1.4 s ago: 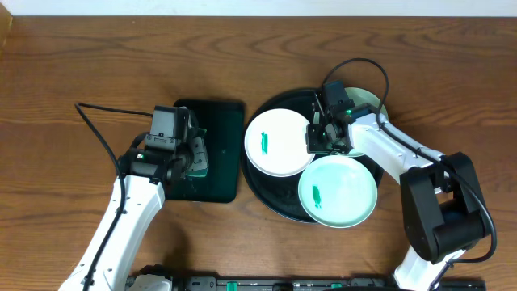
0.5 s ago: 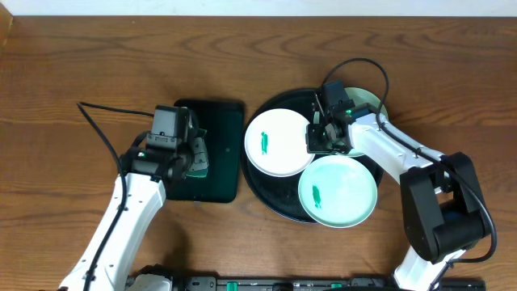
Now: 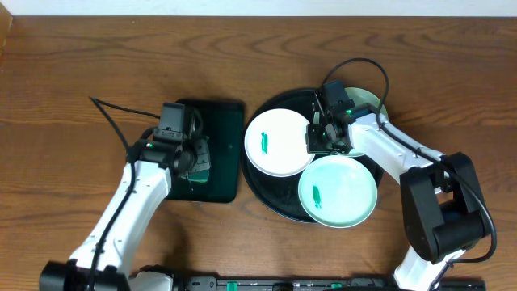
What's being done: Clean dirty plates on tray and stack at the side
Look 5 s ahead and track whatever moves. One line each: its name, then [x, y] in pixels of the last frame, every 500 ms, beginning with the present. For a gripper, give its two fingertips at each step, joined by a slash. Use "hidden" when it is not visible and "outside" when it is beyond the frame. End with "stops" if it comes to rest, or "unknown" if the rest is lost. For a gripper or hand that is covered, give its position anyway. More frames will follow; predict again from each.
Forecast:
green sponge: [196, 158] [195, 155] [194, 153] [192, 150] [199, 148] [206, 145] [217, 133] [235, 128] [263, 133] stops
robot's left gripper: [193, 157]/[195, 157] [193, 163]/[195, 162] [188, 146]/[190, 145] [190, 144]/[192, 144] [203, 141]/[205, 141] [205, 139]/[207, 138] [209, 123]/[211, 123] [239, 111]/[241, 111] [259, 127]/[261, 127] [260, 130]/[261, 130] [259, 133]/[261, 133]

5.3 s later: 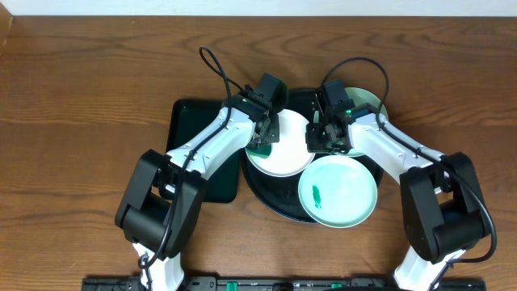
green sponge: [263, 137] [264, 139] [265, 140] [265, 141] [266, 141] [276, 141] [266, 135] [265, 137] [268, 140] [273, 141] [290, 145]
robot's left gripper: [259, 133]/[261, 133] [258, 135]/[260, 135] [261, 138]/[263, 138] [263, 140]/[265, 140] [265, 141]/[267, 141] [278, 142]/[279, 142] [262, 129]/[264, 129] [263, 134]/[265, 134] [266, 138]/[268, 138] [272, 140]/[274, 140] [294, 148]/[296, 148]

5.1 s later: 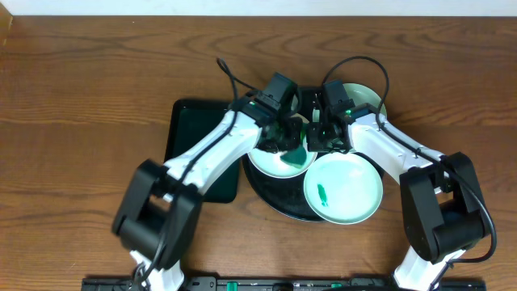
green sponge: [295, 145] [272, 141] [268, 144] [272, 149] [274, 142] [270, 141] [267, 145] [271, 147] [282, 147] [274, 146] [271, 146]
robot's left gripper: [296, 143]/[297, 142] [270, 138]/[272, 137] [265, 144]/[267, 144] [273, 149]/[275, 148] [278, 136]/[279, 136] [265, 132]/[266, 132] [263, 144]/[265, 144] [274, 146]/[276, 146] [282, 145]/[284, 145] [263, 141]/[265, 141] [269, 144]/[270, 144]

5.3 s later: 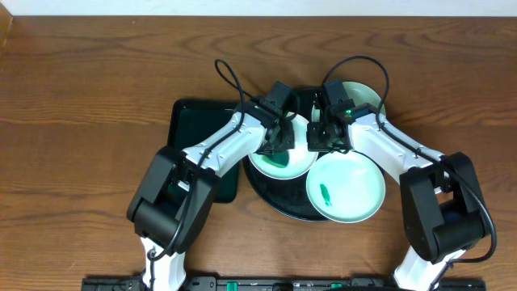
green sponge: [278, 146] [295, 150] [252, 135] [204, 145] [197, 154] [195, 155] [195, 158] stops
robot's left gripper: [284, 145]/[285, 145] [297, 149]/[299, 149] [248, 131]/[250, 131] [199, 139]/[201, 139] [194, 150]/[196, 150] [192, 152]/[194, 152] [192, 157]/[194, 157] [182, 160]/[200, 157] [139, 130]/[165, 118] [117, 138]/[146, 119] [117, 138]/[146, 119]
robot's right gripper: [317, 142]/[317, 142] [317, 142]/[317, 142] [317, 142]/[317, 142] [317, 142]/[317, 142] [317, 142]/[317, 142] [317, 142]/[317, 142] [317, 142]/[317, 142] [317, 142]/[317, 142] [313, 142]/[317, 142] [306, 143]/[318, 143] [308, 144]/[316, 144]

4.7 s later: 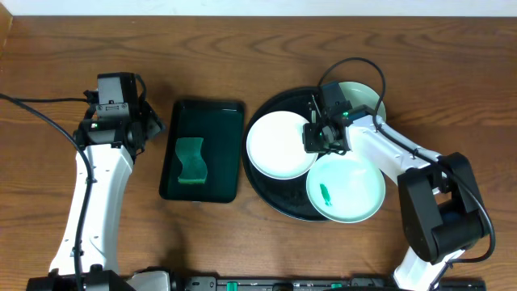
white plate: [283, 145] [283, 145] [280, 147] [280, 148] [276, 130] [250, 120] [226, 118] [221, 110] [216, 103] [207, 98] [199, 96]
robot's right gripper: [306, 143]/[318, 143] [314, 144]/[315, 144] [315, 146]/[315, 146] [314, 145]/[314, 145] [317, 127]/[317, 127] [286, 116]/[286, 116] [261, 115]/[261, 115] [256, 99]/[256, 99] [253, 92]/[253, 92] [244, 82]/[244, 82] [222, 82]/[222, 82]

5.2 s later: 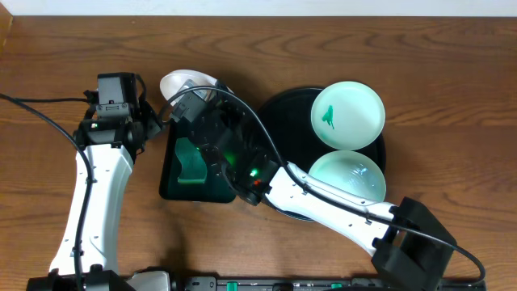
white plate: [196, 96] [198, 95] [198, 95] [198, 95] [199, 95] [214, 107] [239, 98] [301, 88] [366, 101] [430, 114] [428, 132]
robot's right gripper: [221, 83]/[221, 83] [222, 82]/[222, 82] [224, 80]/[224, 80] [223, 81]/[223, 81] [228, 86]/[228, 86] [245, 102]/[245, 102] [272, 86]/[272, 86] [370, 67]/[370, 67] [465, 96]/[465, 96] [473, 130]/[473, 130] [459, 154]/[459, 154]

